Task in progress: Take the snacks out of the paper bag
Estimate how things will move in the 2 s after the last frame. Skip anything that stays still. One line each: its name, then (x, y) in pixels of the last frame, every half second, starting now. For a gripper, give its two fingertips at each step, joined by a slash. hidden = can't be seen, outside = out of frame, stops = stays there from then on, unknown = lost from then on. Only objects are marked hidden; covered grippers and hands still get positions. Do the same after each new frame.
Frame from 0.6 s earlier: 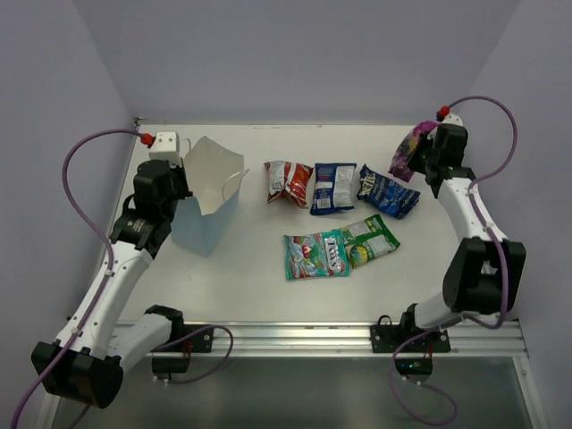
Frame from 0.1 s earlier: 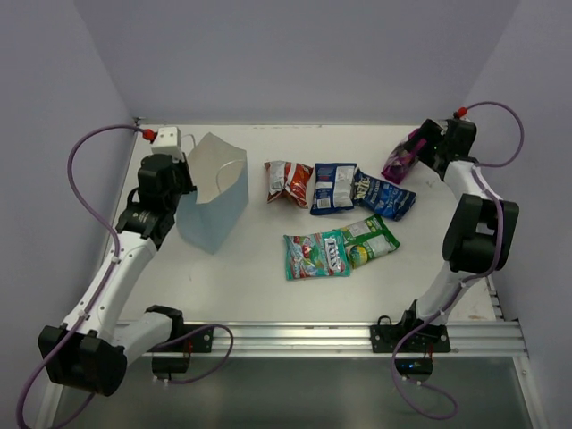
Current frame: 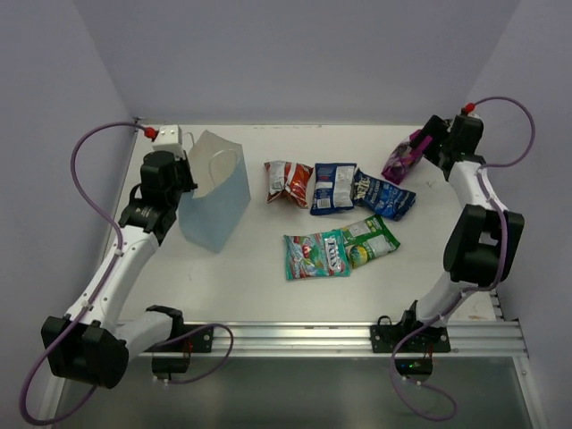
robot's left gripper: (186, 168)/(186, 168) (168, 154)/(196, 150) (113, 137)/(158, 132) (60, 167)/(112, 159) unknown
robot's right gripper: (412, 142)/(436, 158) (451, 127)/(487, 143) (463, 156)/(510, 163) (487, 208)/(540, 208) unknown

